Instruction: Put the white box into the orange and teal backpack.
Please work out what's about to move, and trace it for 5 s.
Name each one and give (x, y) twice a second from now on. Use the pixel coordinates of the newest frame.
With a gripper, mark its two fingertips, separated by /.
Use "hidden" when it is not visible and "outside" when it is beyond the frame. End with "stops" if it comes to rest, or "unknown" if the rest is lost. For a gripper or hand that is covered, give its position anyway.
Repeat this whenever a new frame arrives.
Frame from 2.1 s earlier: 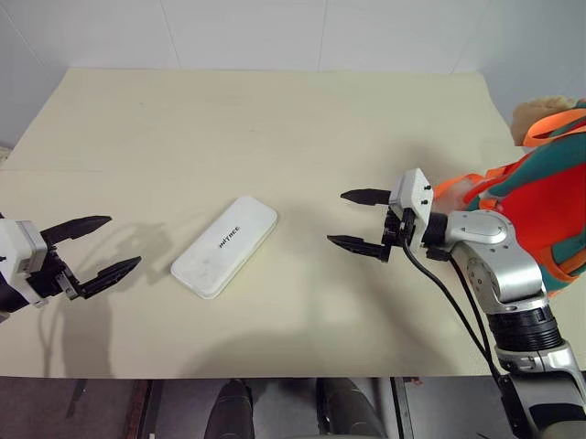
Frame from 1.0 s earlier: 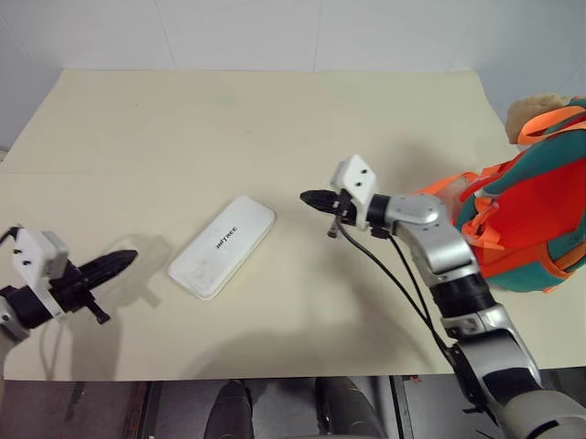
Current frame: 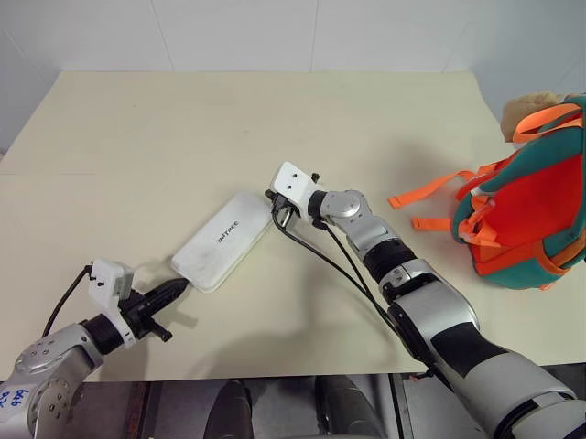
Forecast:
white box: (223, 241) (223, 236) (222, 233) (221, 234) (220, 235) (223, 240) (231, 252) (249, 263) (265, 267) (272, 270) (279, 271)
orange and teal backpack: (533, 196) (533, 196) (533, 196) (533, 196) (533, 196) (533, 196) (535, 197) (541, 201) (547, 206) stops
beige plush keychain: (533, 118) (533, 118) (533, 118) (533, 118) (533, 118) (533, 118) (535, 119) (543, 123) (551, 126) stops
left gripper: (187, 280)/(189, 281) (178, 274)/(180, 276) (168, 275)/(170, 276) (171, 276)/(173, 278) (175, 268)/(177, 270) (167, 260)/(169, 263) (170, 256)/(172, 261) (189, 257)/(190, 262) (204, 261)/(205, 266) (210, 271)/(211, 276) (216, 273)/(217, 276)
right gripper: (266, 192)/(266, 194) (266, 191)/(265, 193) (266, 188)/(265, 190) (270, 188)/(269, 189) (270, 200)/(269, 202) (278, 220)/(277, 222) (291, 250)/(290, 252) (310, 269)/(309, 272) (326, 273)/(325, 276) (334, 273)/(333, 276) (342, 270)/(341, 273)

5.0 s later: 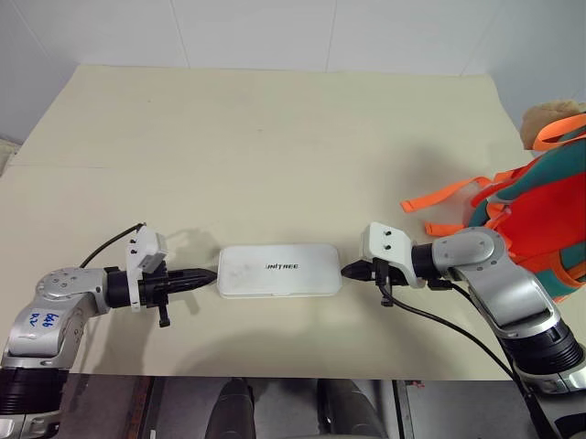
white box: (279, 271) (279, 271) (277, 271) (275, 271) (275, 271) (276, 270) (271, 271) (273, 266) (275, 261) (285, 212) (296, 198)
beige plush keychain: (554, 127) (554, 127) (549, 125) (542, 123) (542, 123) (542, 123) (542, 123) (542, 123) (542, 123) (550, 125) (554, 128)
left gripper: (216, 273)/(217, 276) (197, 261)/(201, 267) (196, 265)/(200, 268) (199, 267)/(202, 262) (210, 272)/(213, 262) (216, 277)/(221, 266) (216, 275)/(223, 262) (220, 269)/(228, 258) (224, 262)/(233, 253) (225, 232)/(233, 220) (237, 224)/(245, 211)
right gripper: (342, 270)/(341, 273) (353, 262)/(353, 271) (357, 241)/(352, 269) (353, 225)/(344, 265) (341, 224)/(335, 265) (337, 222)/(333, 263) (332, 222)/(329, 263) (333, 221)/(331, 262) (334, 219)/(333, 262) (375, 207)/(351, 243) (445, 211)/(401, 229)

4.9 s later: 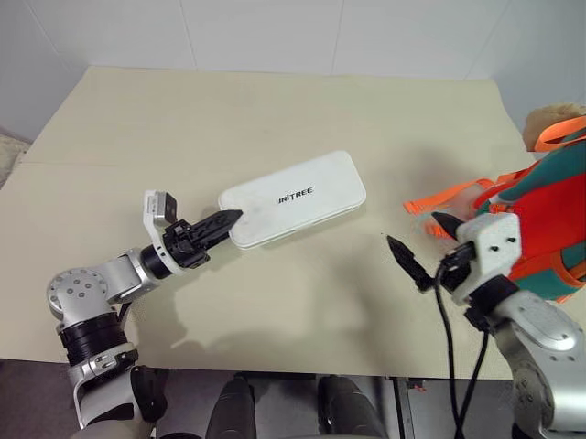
white box: (294, 198) (302, 195) (302, 196) (299, 200) (280, 199) (241, 190) (210, 175) (192, 171) (183, 165) (142, 169) (151, 200)
orange and teal backpack: (549, 208) (549, 208) (549, 208) (549, 208) (544, 203) (495, 178) (414, 171) (375, 204) (361, 235) (361, 230) (362, 228)
beige plush keychain: (554, 128) (554, 128) (554, 128) (554, 128) (547, 123) (447, 122) (333, 116) (260, 198) (255, 250) (266, 253) (266, 257)
left gripper: (235, 225)/(244, 212) (244, 220)/(253, 207) (242, 224)/(251, 210) (240, 228)/(249, 214) (224, 230)/(232, 216) (190, 219)/(196, 204) (161, 203)/(166, 188) (144, 197)/(148, 182) (125, 194)/(131, 181) (64, 200)/(71, 188) (69, 212)/(81, 212)
right gripper: (431, 214)/(386, 236) (499, 198)/(457, 199) (519, 187)/(479, 190) (526, 175)/(495, 174) (500, 169)/(485, 169) (417, 148)/(407, 145) (333, 150)/(321, 150) (334, 236)/(323, 243) (352, 292)/(344, 306) (355, 273)/(348, 284) (352, 270)/(345, 279)

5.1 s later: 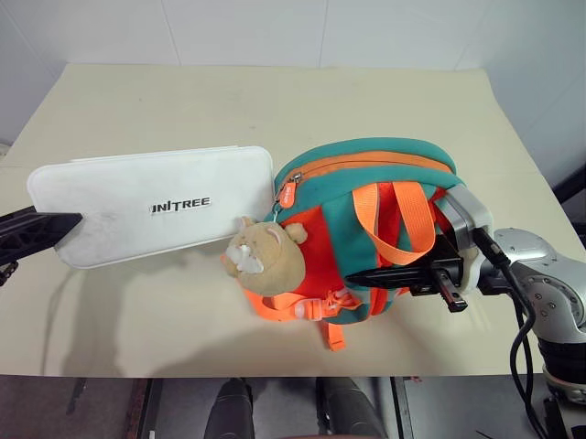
white box: (153, 206) (162, 216) (169, 219) (163, 223) (160, 222) (157, 221) (192, 215) (231, 208) (243, 198) (237, 188) (230, 193)
orange and teal backpack: (362, 228) (364, 227) (361, 225) (358, 223) (357, 222) (356, 220) (355, 219) (353, 218) (357, 214) (357, 211) (354, 210)
beige plush keychain: (266, 258) (274, 268) (274, 270) (278, 274) (283, 277) (287, 281) (283, 272) (277, 262) (292, 256) (304, 255) (303, 259)
left gripper: (70, 215)/(82, 217) (73, 211)/(90, 224) (79, 209)/(98, 230) (67, 208)/(87, 234) (60, 203)/(80, 233) (53, 197)/(73, 232) (102, 187)/(124, 222) (159, 178)/(181, 210) (175, 165)/(197, 192) (170, 149)/(193, 175) (163, 155)/(188, 185)
right gripper: (352, 269)/(344, 278) (353, 265)/(345, 273) (347, 262)/(340, 270) (344, 259)/(337, 267) (343, 258)/(336, 265) (342, 256)/(334, 263) (339, 255)/(332, 263) (337, 254)/(330, 262) stops

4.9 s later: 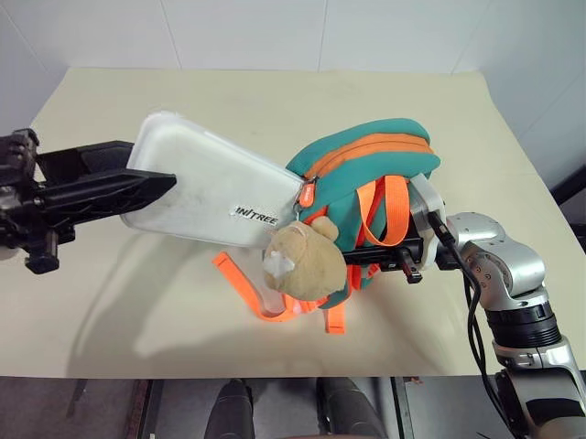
white box: (222, 188) (262, 205) (284, 210) hidden hidden hidden hidden hidden hidden hidden hidden
orange and teal backpack: (354, 210) (352, 210) (351, 210) (350, 211) (350, 211) (344, 210) (343, 209) (344, 206) (345, 208) (308, 207) (294, 208)
beige plush keychain: (304, 260) (299, 255) (295, 249) (292, 247) (296, 244) (280, 243) (277, 241) (289, 226) (293, 224) (244, 232) (225, 235)
left gripper: (151, 149)/(177, 179) (207, 176)/(229, 201) (250, 193)/(269, 212) (284, 199)/(299, 219) (279, 187)/(296, 229) (200, 192)/(222, 237) (228, 215)/(255, 272) (270, 191)/(305, 244) (277, 207)/(298, 228) (225, 209)/(242, 230) (206, 208)/(221, 232)
right gripper: (335, 252)/(328, 259) (334, 250)/(327, 258) (333, 250)/(326, 257) (332, 250)/(325, 257) (331, 249)/(323, 256) (326, 246)/(319, 253) (325, 244)/(318, 252) (326, 241)/(319, 247) (325, 241)/(318, 247) (323, 242)/(316, 249) (319, 244)/(312, 250)

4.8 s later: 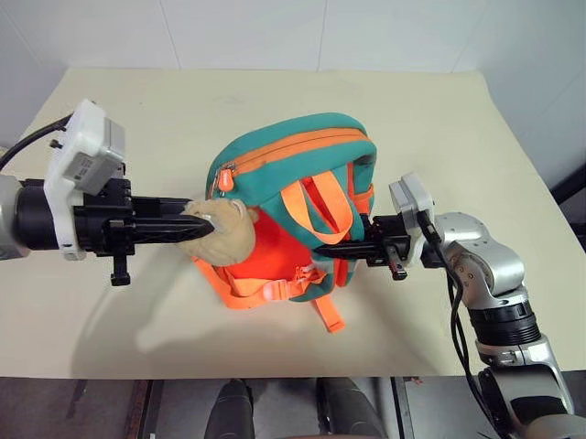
orange and teal backpack: (291, 207) (298, 209) (301, 210) (302, 211) (304, 210) (303, 206) (302, 206) (304, 204) (297, 208) (286, 209) (281, 209)
beige plush keychain: (219, 231) (234, 241) (243, 248) (244, 254) (253, 253) (253, 243) (258, 235) (239, 214) (195, 203) (159, 222) (160, 256)
left gripper: (199, 203)/(215, 227) (216, 216)/(231, 239) (225, 214)/(238, 252) (213, 215)/(231, 264) (232, 223)/(256, 277) (240, 216)/(261, 270) (244, 221)/(258, 252) (221, 206)/(240, 236) (179, 200)/(202, 226) (144, 222)/(166, 242) (146, 255)/(163, 273)

